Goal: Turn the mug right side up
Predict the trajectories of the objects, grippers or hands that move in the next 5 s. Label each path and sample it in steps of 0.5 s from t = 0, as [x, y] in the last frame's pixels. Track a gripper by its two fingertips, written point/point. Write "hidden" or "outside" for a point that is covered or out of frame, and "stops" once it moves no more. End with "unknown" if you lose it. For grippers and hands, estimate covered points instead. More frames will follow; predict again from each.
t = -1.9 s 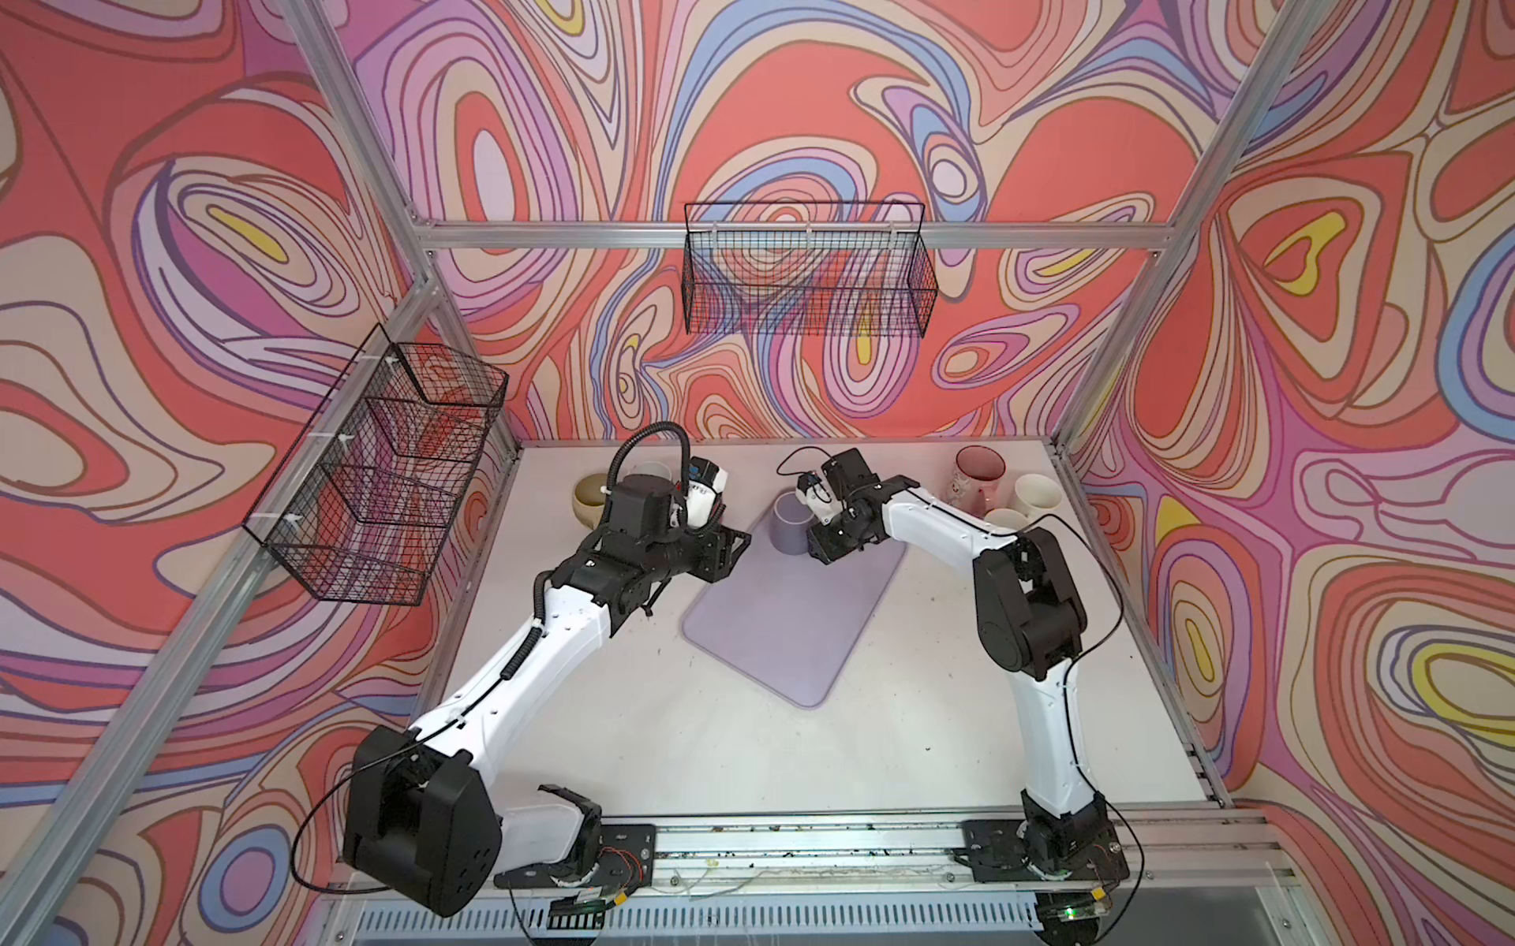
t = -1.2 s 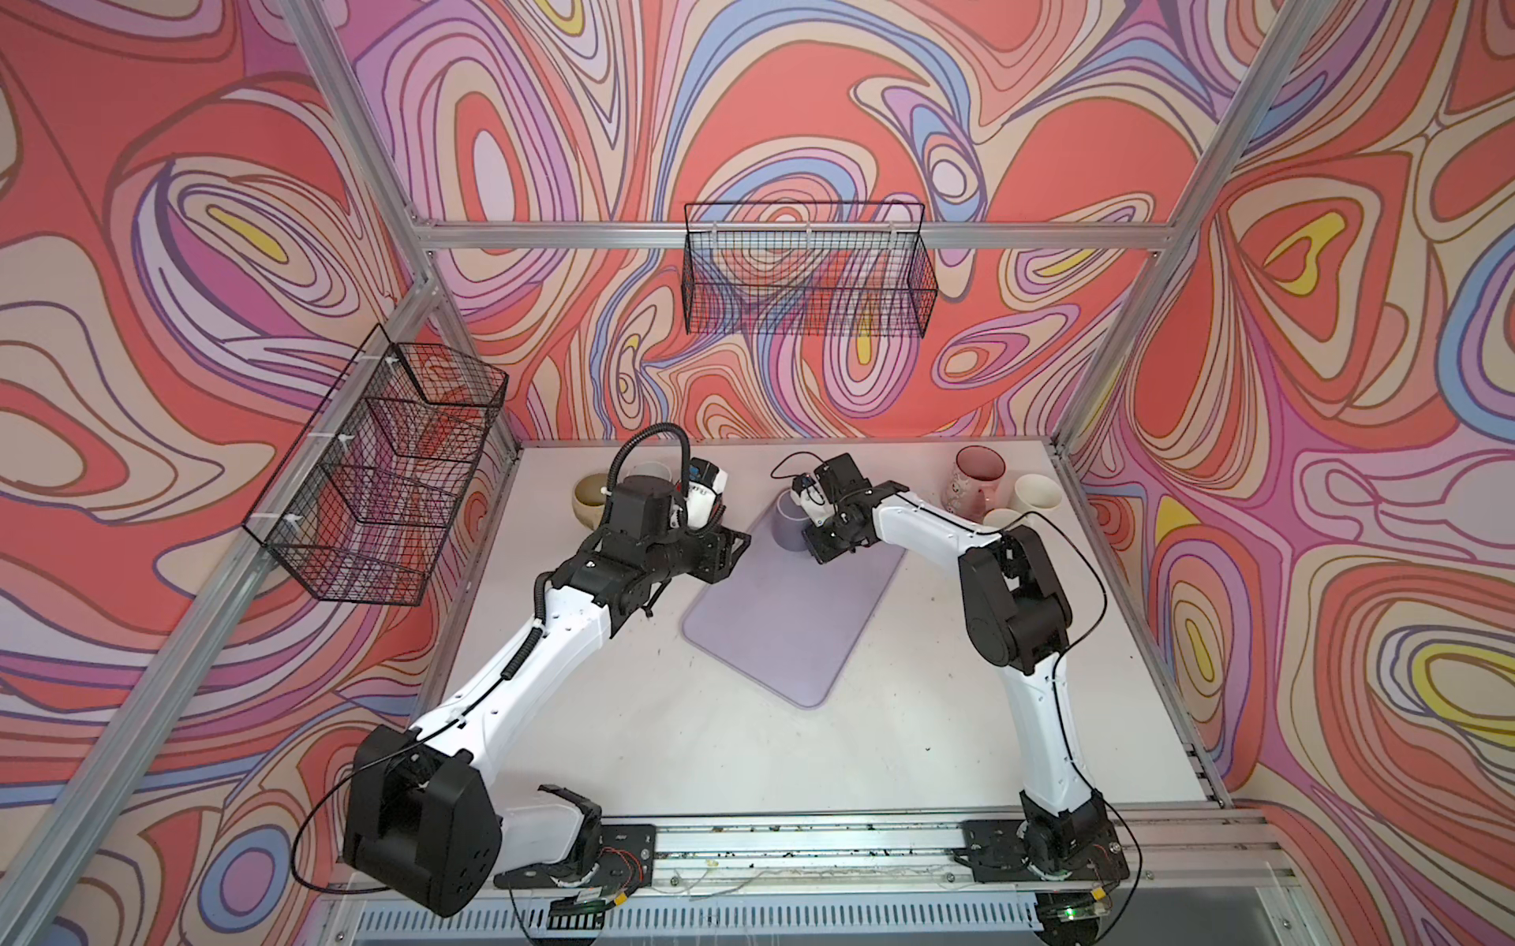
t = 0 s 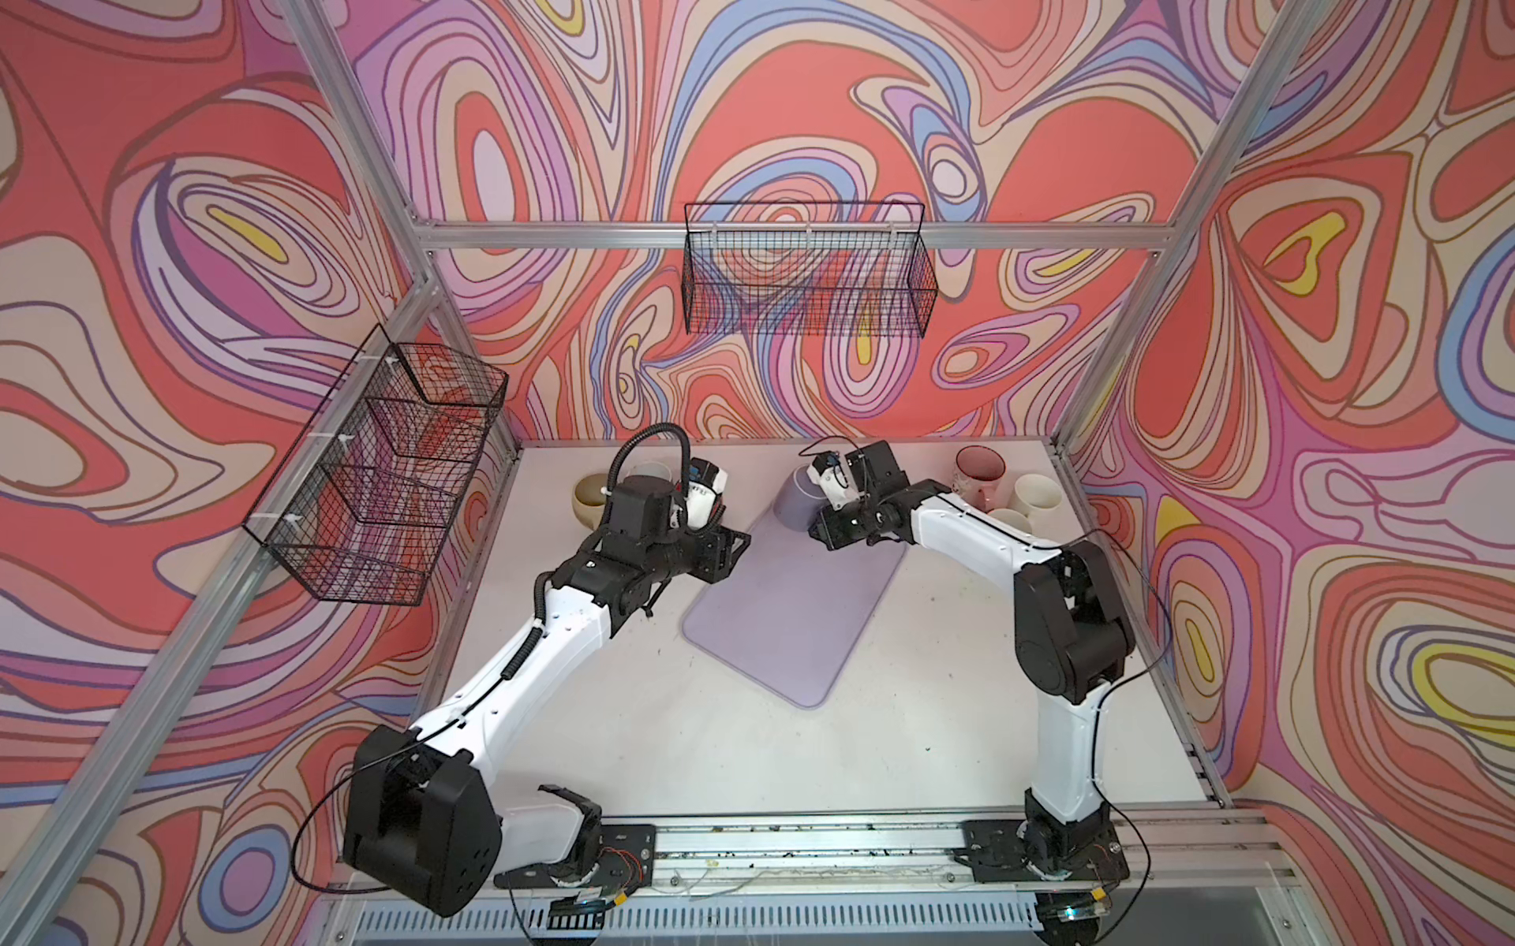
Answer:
lavender mug: [802, 497] [836, 478] [845, 473] [841, 469] [812, 475] [807, 473] [807, 471] [807, 471] [795, 478] [784, 490] [751, 505]
robot's left gripper: [723, 530]/[749, 540] [731, 536]/[756, 544] [761, 522]/[783, 527] [787, 502]/[804, 507] [799, 494]/[814, 498] [810, 488]/[821, 493] [818, 486]/[820, 487] [817, 484]/[819, 485] [805, 487]/[807, 488] [793, 492]/[795, 493] [771, 508]/[773, 508]
robot's right gripper: [812, 531]/[816, 530] [840, 513]/[843, 513] [843, 511]/[845, 510] [839, 510]/[840, 510] [813, 523]/[813, 522] [806, 520]/[807, 519] [805, 520]/[805, 519] [804, 519]/[804, 518] [801, 522]/[801, 518] [805, 518]/[807, 512] [816, 518]/[820, 513]

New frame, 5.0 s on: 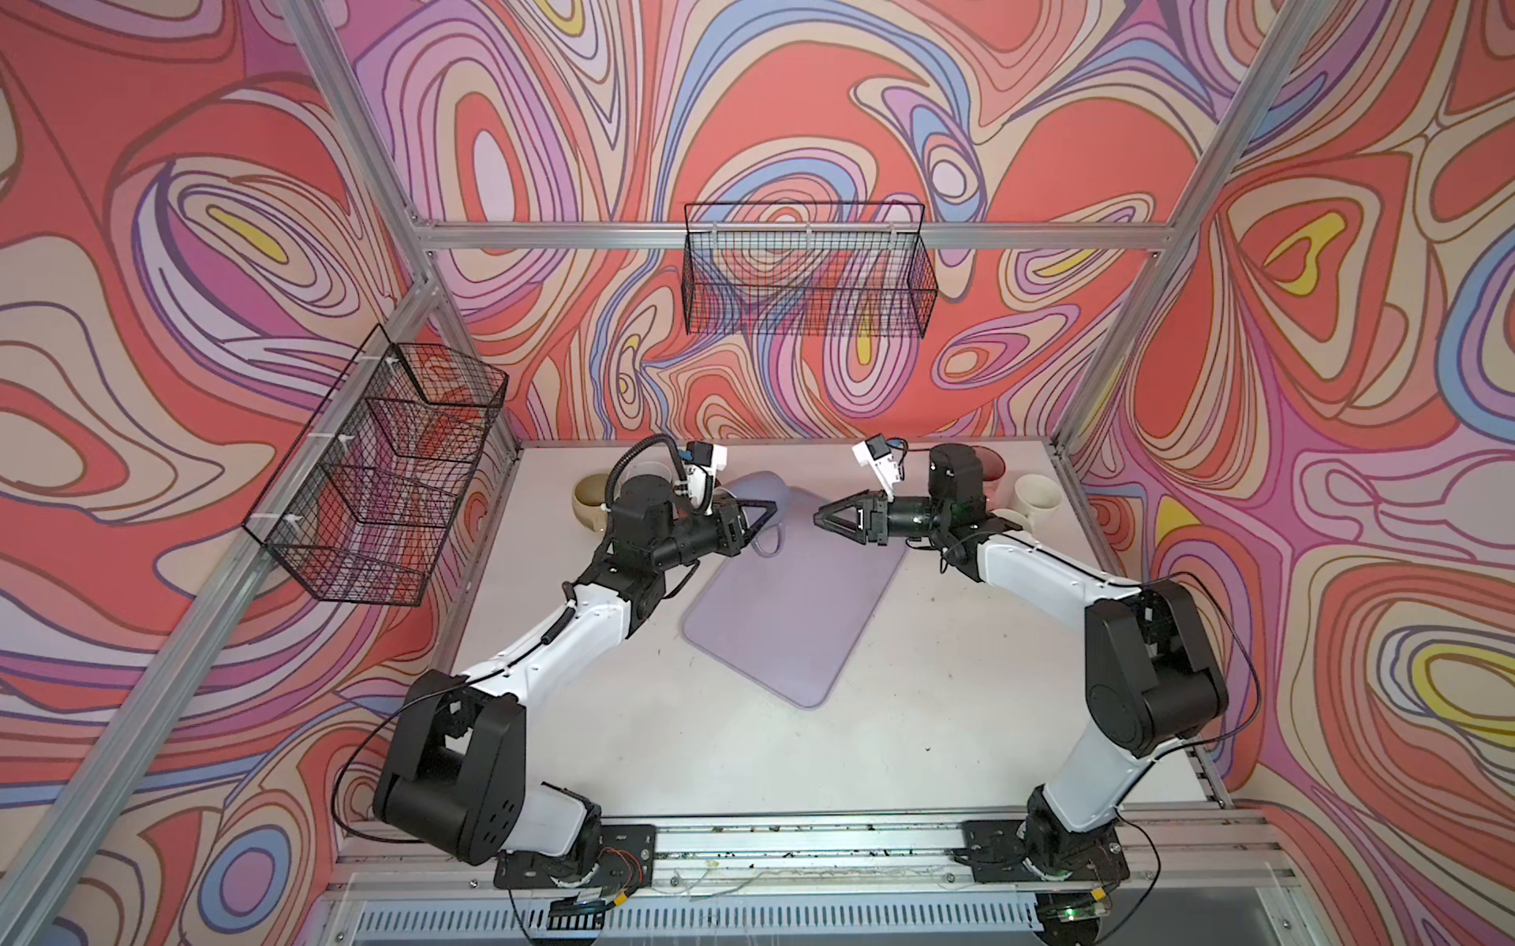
lavender mug: [755, 504] [696, 525] [639, 561] stops
robot's left gripper: [772, 506]/[774, 507] [714, 515]/[718, 516] [661, 560]/[665, 560] [656, 571]/[659, 571] [655, 570]/[659, 570] [654, 568]/[657, 569] [653, 570]/[658, 571] [651, 564]/[659, 566] [629, 519]/[655, 523] [570, 547]/[607, 539] [584, 596]/[614, 583]
robot's right gripper: [815, 518]/[819, 513] [823, 515]/[830, 511] [831, 515]/[839, 512] [837, 519]/[846, 516] [839, 518]/[848, 516] [841, 519]/[850, 516] [842, 518]/[851, 516] [843, 518]/[852, 516] [845, 519]/[856, 517] [870, 500]/[887, 497] [876, 499]/[894, 498]

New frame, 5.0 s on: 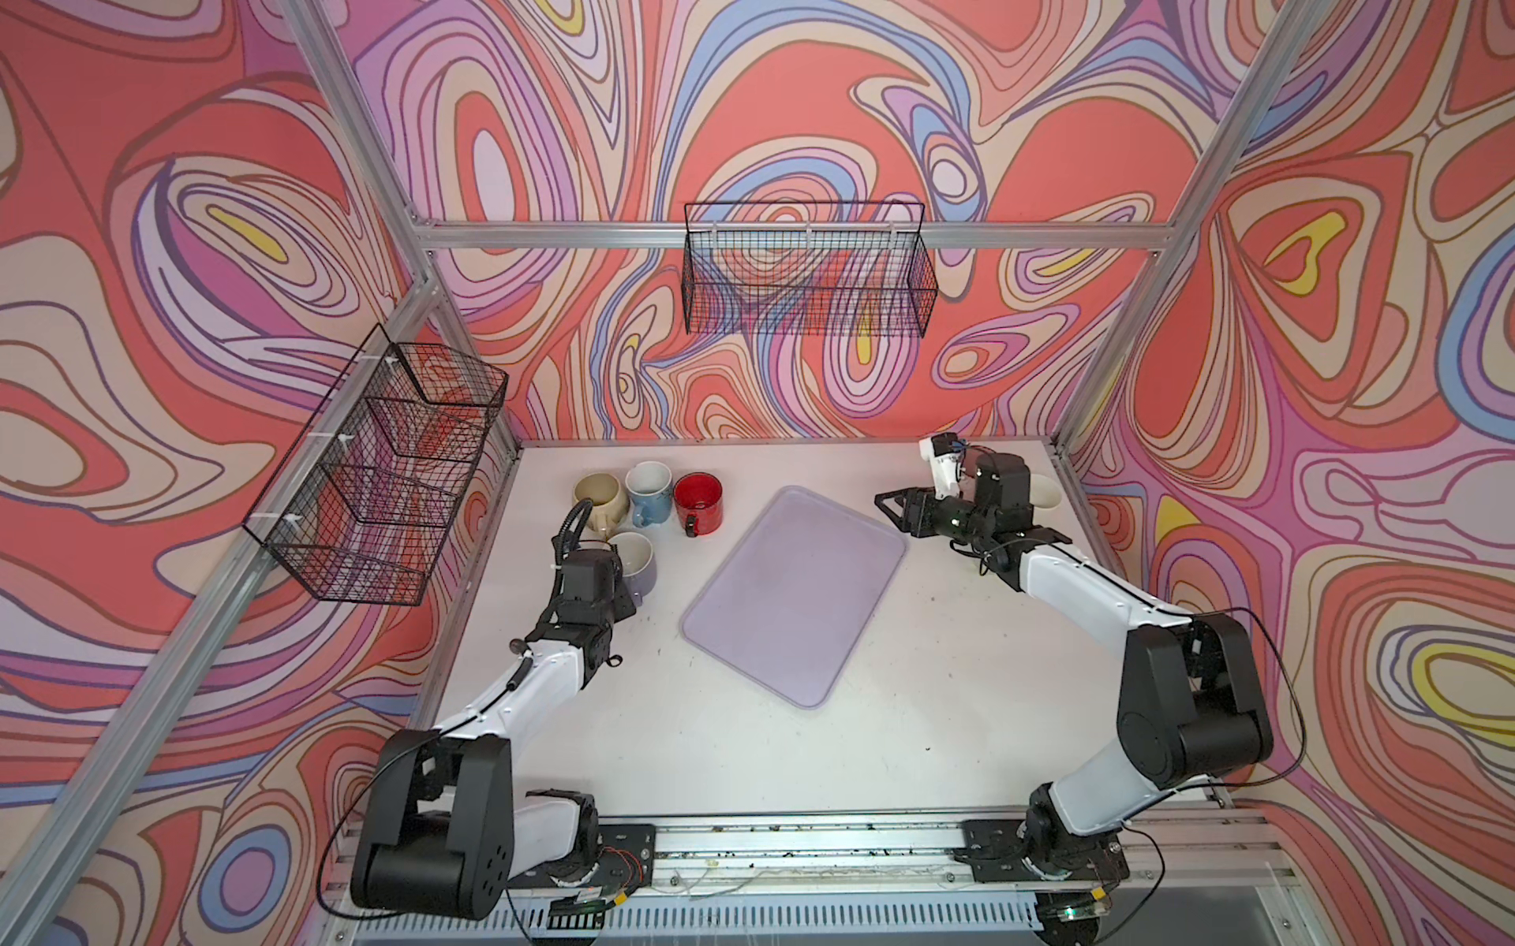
robot's left gripper: [584, 595]/[615, 582] [608, 566]/[635, 554] [619, 551]/[645, 540] [623, 534]/[651, 522] [557, 571]/[592, 557] [558, 589]/[593, 580] [580, 577]/[619, 573] stops
robot's right gripper: [876, 499]/[894, 498] [878, 503]/[896, 502] [883, 500]/[901, 499] [887, 502]/[905, 501] [916, 505]/[940, 506] [1000, 547]/[1041, 560] [987, 542]/[1029, 553] [978, 548]/[1020, 556] stops

